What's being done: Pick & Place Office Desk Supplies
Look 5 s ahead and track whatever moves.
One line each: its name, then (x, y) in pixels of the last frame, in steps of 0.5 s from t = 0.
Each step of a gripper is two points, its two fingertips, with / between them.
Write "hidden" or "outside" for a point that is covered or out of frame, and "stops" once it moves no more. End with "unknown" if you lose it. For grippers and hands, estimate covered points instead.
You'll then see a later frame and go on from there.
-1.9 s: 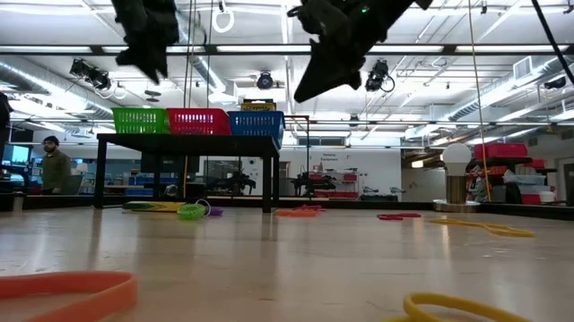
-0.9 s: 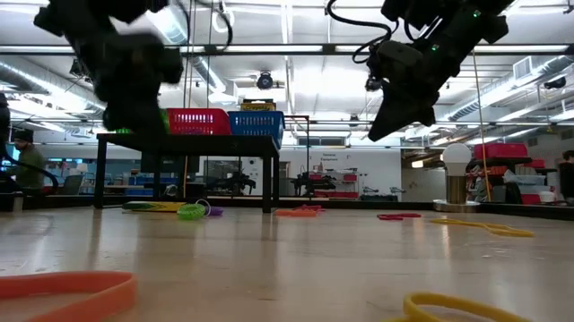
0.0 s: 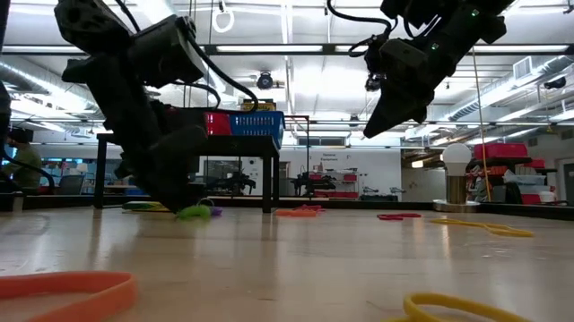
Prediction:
green coil keychain: (195, 212) (187, 174) (196, 86) hidden hidden hidden hidden hidden hidden hidden hidden
robot's left gripper: (182, 217)/(189, 216) (186, 167)/(187, 167) (198, 62)/(198, 61) (213, 103)/(215, 102) (207, 96)/(217, 90) (219, 69)/(224, 65) (230, 39)/(231, 38) (241, 67)/(241, 66) (248, 86)/(248, 86) (256, 93)/(256, 92) (256, 94)/(256, 93)
robot's right gripper: (366, 135)/(366, 135) (366, 135)/(366, 135) (364, 133)/(364, 133) (357, 128)/(358, 128) (357, 128)/(358, 128) (358, 128)/(358, 128) (369, 122)/(369, 122) (386, 112)/(386, 113) (403, 98)/(404, 99) (455, 153)/(466, 158) (470, 203)/(481, 206)

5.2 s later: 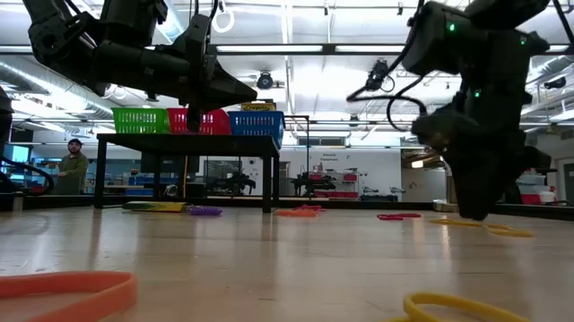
yellow rubber band: (482, 227) (484, 228) (402, 188) (286, 120) (276, 106) (284, 99) (250, 91) (195, 85) (162, 102) (152, 106) (149, 107)
robot's left gripper: (256, 95)/(256, 94) (256, 94)/(256, 94) (256, 99)/(258, 94) (271, 83)/(273, 67) (285, 69)/(286, 54) (284, 68)/(286, 61) (254, 58)/(254, 58) (183, 48)/(183, 47) (165, 87)/(166, 87) (145, 105)/(151, 104) (145, 105)/(160, 99)
robot's right gripper: (466, 220)/(477, 222) (472, 230)/(475, 231) (362, 145)/(362, 145) (302, 75)/(302, 75) (294, 55)/(294, 55) (292, 46)/(292, 46) (291, 43)/(294, 51) (293, 52)/(294, 53) stops

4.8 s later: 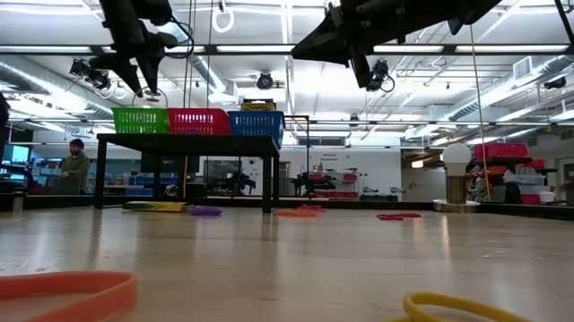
black coil keychain: hidden hidden hidden hidden hidden hidden hidden hidden hidden (5, 216) (42, 214)
robot's left gripper: (142, 97)/(155, 93) (154, 103)/(168, 97) (143, 103)/(158, 96) (155, 81)/(167, 70) (191, 24)/(191, 24) (149, 83)/(149, 83) (85, 86)/(85, 85) outside outside outside (33, 211)/(25, 211)
robot's right gripper: (293, 53)/(294, 54) (293, 52)/(293, 52) (292, 50)/(292, 51) (295, 59)/(295, 60) (317, 77)/(317, 77) (330, 95)/(330, 96) stops

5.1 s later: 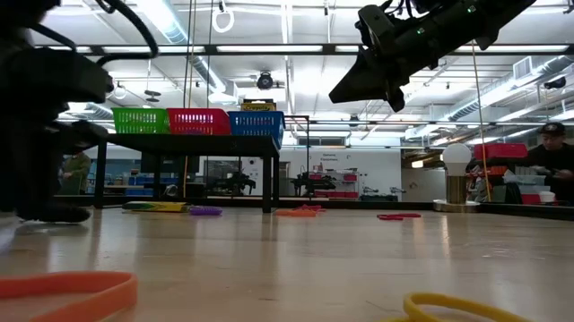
black coil keychain: (54, 214) (49, 217) (49, 217) (111, 152) (173, 86) hidden hidden hidden hidden hidden hidden
robot's left gripper: (40, 212)/(25, 213) (77, 189)/(56, 187) (80, 212)/(59, 211) (73, 221)/(70, 222) (179, 103)/(179, 102) (211, 47)/(211, 47) (220, 110)/(220, 110) (209, 119)/(209, 120) (203, 81)/(206, 81) (222, 56)/(222, 56) (225, 78)/(225, 77)
robot's right gripper: (330, 96)/(332, 99) (330, 96)/(332, 99) (330, 96)/(332, 99) (330, 96)/(332, 99) (331, 98)/(332, 100) (331, 98)/(332, 100) (331, 98)/(332, 100) (331, 98)/(332, 100) (331, 99)/(333, 101) (335, 109)/(337, 111) (373, 151)/(373, 151)

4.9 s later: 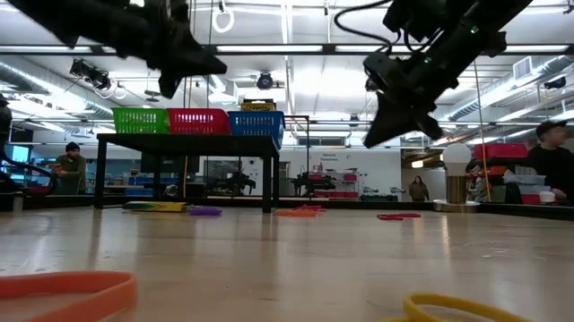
red rubber band: (309, 208) (309, 208) (309, 208) (309, 208) (309, 208) (309, 208) (309, 208) (311, 207) (318, 197) (330, 182) (301, 203)
robot's left gripper: (226, 70)/(226, 70) (224, 114)/(224, 113) (232, 143)/(232, 143) (234, 142)/(234, 140) (233, 142)/(234, 141) (233, 142)/(234, 141) (233, 142)/(234, 140) (233, 142)/(234, 141) (233, 142)/(234, 141) (233, 142)/(234, 140) (239, 129)/(240, 127)
robot's right gripper: (365, 144)/(366, 145) (375, 163)/(376, 164) (344, 171)/(351, 176) (334, 164)/(341, 169) (349, 164)/(349, 164) (331, 160)/(338, 165) (314, 197)/(327, 200) (317, 208)/(320, 209) (316, 164)/(316, 164) (321, 122)/(321, 122) (259, 179)/(260, 180)

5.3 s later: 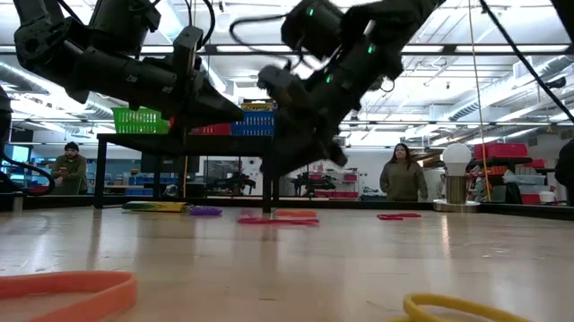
red rubber band: (277, 221) (274, 221) (274, 221) (274, 221) (274, 221) (267, 209) (257, 165) (239, 55) (196, 38) (151, 95) (147, 116)
robot's left gripper: (244, 116)/(244, 114) (252, 101)/(253, 99) (269, 81)/(268, 81) (236, 159)/(232, 155) (266, 186)/(258, 185) (261, 221)/(259, 222) (256, 147)/(256, 147) (234, 27)/(234, 27) (199, 24)/(199, 24) (161, 75)/(161, 75) (155, 113)/(157, 112)
robot's right gripper: (264, 174)/(271, 179) (300, 145)/(303, 148) (348, 141)/(348, 141) (361, 142)/(361, 142) (362, 143)/(362, 144) (362, 143)/(362, 144) (361, 145)/(362, 145) (357, 146)/(357, 146) stops

